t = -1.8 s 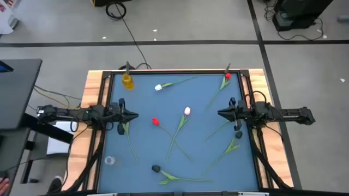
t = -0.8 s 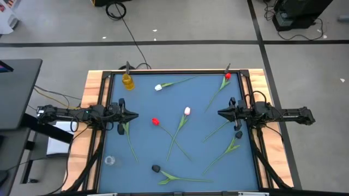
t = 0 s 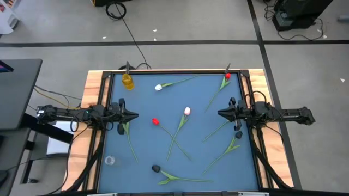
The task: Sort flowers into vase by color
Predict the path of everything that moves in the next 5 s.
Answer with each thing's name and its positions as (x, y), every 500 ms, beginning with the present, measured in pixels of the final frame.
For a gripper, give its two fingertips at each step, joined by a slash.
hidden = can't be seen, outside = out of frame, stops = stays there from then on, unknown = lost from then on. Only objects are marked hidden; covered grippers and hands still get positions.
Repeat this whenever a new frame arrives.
pink tulip: (128, 132) (128, 132) (128, 132) (128, 132) (128, 132) (128, 132) (128, 132) (128, 132) (128, 133) (134, 126) (146, 110)
robot's left gripper: (138, 115)/(138, 117) (138, 116)/(138, 118) (138, 117)/(138, 119) (138, 114)/(138, 116) (138, 113)/(138, 114) (132, 95)/(132, 95) (133, 98)/(133, 98) (124, 110)/(127, 110) (120, 119)/(126, 119) (126, 120)/(128, 120) (143, 110)/(143, 110)
robot's right gripper: (218, 113)/(218, 111) (218, 113)/(218, 111) (219, 108)/(219, 107) (221, 97)/(221, 97) (215, 104)/(215, 104) (211, 112)/(211, 112) (204, 109)/(206, 110) (201, 107)/(205, 108) (200, 110)/(203, 110) (199, 112)/(202, 112) (193, 108)/(194, 107)

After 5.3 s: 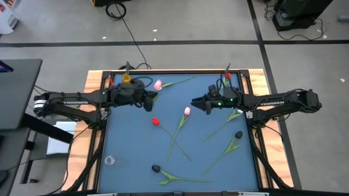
pink tulip: (154, 100) (157, 95) (160, 91) (162, 87) (162, 82) (160, 75) (160, 75) (160, 76) (160, 76) (160, 77) (156, 71)
robot's left gripper: (158, 93)/(159, 93) (160, 85)/(160, 86) (161, 82)/(161, 82) (164, 81)/(164, 81) (162, 79)/(162, 79) (154, 78)/(157, 84) (159, 81)/(161, 86) (162, 83)/(162, 86) (162, 85)/(162, 86) (161, 84)/(161, 85) (140, 75)/(143, 79)
robot's right gripper: (190, 102)/(191, 99) (182, 99)/(183, 93) (178, 96)/(179, 90) (162, 95)/(164, 88) (161, 90)/(161, 90) (160, 77)/(160, 77) (159, 81)/(159, 80) (159, 82)/(159, 82) (159, 82)/(160, 78) (159, 79)/(159, 79) (154, 74)/(154, 74)

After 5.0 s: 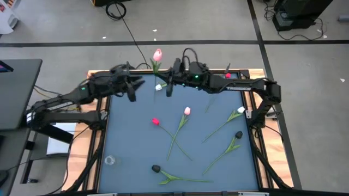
pink tulip: (156, 71) (149, 66) (141, 62) (135, 57) (136, 53) (134, 55) (125, 56) (116, 56) (116, 57) (117, 58) (120, 64)
robot's left gripper: (140, 75)/(143, 79) (120, 71)/(126, 75) (119, 73)/(125, 76) (133, 64)/(139, 67) (133, 58)/(138, 61) (136, 59)/(138, 60) (131, 58)/(131, 58) (120, 59)/(120, 59) (119, 56)/(119, 56) (120, 58)/(121, 58) (121, 63)/(125, 64)
robot's right gripper: (154, 74)/(154, 74) (137, 71)/(137, 71) (133, 63)/(133, 63) (137, 61)/(137, 61) (136, 56)/(136, 56) (136, 57)/(136, 57) (139, 50)/(140, 47) (142, 49)/(144, 45) (142, 50)/(144, 46) (142, 50)/(143, 46) (150, 65)/(152, 62)

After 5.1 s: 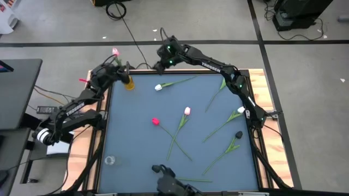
pink tulip: (179, 129) (179, 129) (179, 129) (179, 129) (179, 129) (179, 129) (179, 129) (179, 129) (179, 129) (179, 128) (172, 112)
robot's left gripper: (121, 66)/(126, 67) (118, 78)/(124, 81) (122, 88)/(128, 91) (128, 94)/(133, 97) (136, 97)/(139, 101) (144, 98)/(146, 103) (144, 97)/(147, 101) (141, 101)/(144, 104) (141, 100)/(144, 104) (142, 102)/(145, 106) (150, 97)/(151, 102)
robot's right gripper: (153, 70)/(155, 68) (175, 90)/(177, 86) (180, 101)/(182, 98) (182, 108)/(185, 106) (182, 117)/(187, 118) (188, 123)/(192, 123) (181, 124)/(186, 124) (182, 119)/(187, 120) (182, 120)/(186, 121) (181, 117)/(182, 117) (168, 99)/(169, 99)

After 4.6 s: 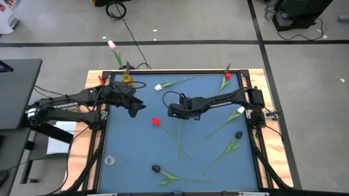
pink tulip: (179, 128) (170, 108) (161, 88) (159, 77) (151, 66) (119, 54) (117, 53) (115, 51) (116, 54) (118, 57) (124, 60)
robot's left gripper: (143, 103)/(146, 107) (152, 96)/(153, 101) (156, 86)/(158, 91) (161, 76)/(162, 79) (157, 69)/(157, 69) (121, 54)/(121, 54) (117, 53)/(117, 53) (116, 51)/(117, 51) (116, 52)/(116, 53) (116, 52)/(117, 53) (113, 60)/(121, 61)
robot's right gripper: (180, 114)/(180, 114) (164, 95)/(165, 95) (154, 79)/(154, 78) (155, 71)/(155, 71) (159, 65)/(160, 63) (162, 63)/(165, 60) (164, 58)/(166, 56) (164, 57)/(167, 55) (164, 57)/(167, 55) (165, 58)/(167, 56) (174, 83)/(179, 81)

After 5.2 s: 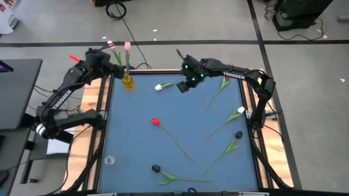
red tulip with leaves: (220, 90) (220, 90) (219, 89) (218, 89) (203, 77) (184, 71) (168, 65) (162, 63) (152, 60) (128, 57) (119, 56)
robot's left gripper: (112, 66)/(120, 68) (109, 73)/(117, 74) (114, 75)/(121, 77) (115, 75)/(122, 77) (124, 77)/(129, 79) (150, 80)/(153, 84) (170, 72)/(172, 76) (172, 72)/(172, 73) (148, 65)/(149, 65) (123, 59)/(123, 59) (120, 59)/(120, 59)
robot's right gripper: (182, 91)/(187, 88) (211, 98)/(216, 96) (215, 92)/(220, 93) (216, 89)/(220, 90) (201, 82)/(202, 82) (172, 70)/(172, 70) (168, 70)/(169, 69) (169, 69)/(169, 69) (180, 57)/(181, 55) (183, 57)/(185, 55) (184, 56)/(186, 54)

